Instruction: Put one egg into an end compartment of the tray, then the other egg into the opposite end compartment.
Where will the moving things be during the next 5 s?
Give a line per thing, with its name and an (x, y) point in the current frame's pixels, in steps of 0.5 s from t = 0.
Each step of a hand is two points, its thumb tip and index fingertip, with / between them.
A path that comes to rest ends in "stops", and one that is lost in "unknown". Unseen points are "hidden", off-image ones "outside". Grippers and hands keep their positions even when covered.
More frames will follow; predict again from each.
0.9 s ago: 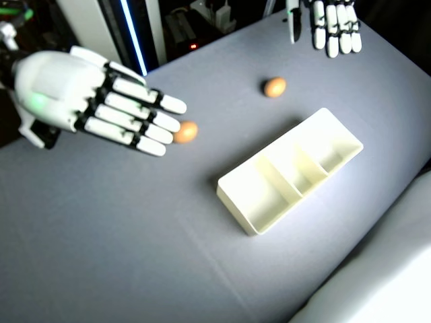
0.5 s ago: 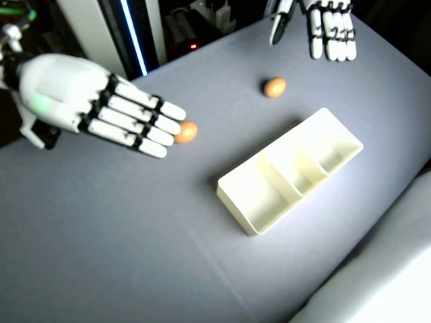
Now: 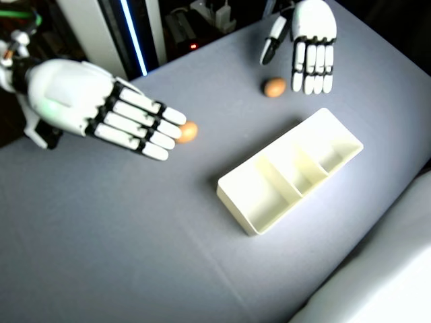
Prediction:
brown egg: (275, 87) (275, 87) (276, 87) (278, 82) (292, 76) (317, 90) (328, 125) (329, 155) (328, 159) stops
left robot hand: (145, 98)/(185, 121) (145, 98)/(185, 124) (145, 99)/(184, 125) (145, 99)/(184, 126) (145, 99)/(183, 126) (145, 99)/(183, 126) (144, 98)/(183, 123) (150, 102)/(191, 118) (162, 114)/(201, 118) (170, 121)/(200, 123) (179, 128)/(199, 128)
right robot hand: (263, 63)/(296, 90) (257, 76)/(279, 108) (264, 84)/(277, 104) (270, 83)/(278, 98) (284, 77)/(295, 94) (307, 90)/(320, 107) (312, 106)/(331, 128) (308, 93)/(335, 116) (311, 68)/(337, 82) (313, 59)/(338, 73) (315, 50)/(339, 63)

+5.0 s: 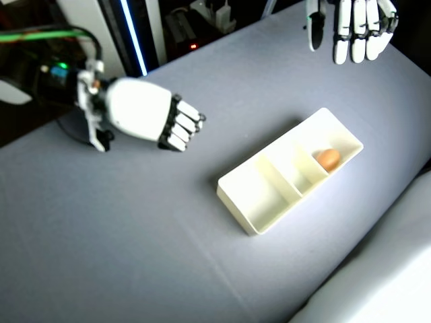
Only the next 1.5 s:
left robot hand: (179, 128)/(199, 128) (227, 135)/(249, 128) (257, 156)/(298, 149) (270, 114)/(318, 111)
right robot hand: (315, 50)/(339, 63) (310, 54)/(335, 68) (306, 55)/(331, 69) (301, 48)/(333, 60)

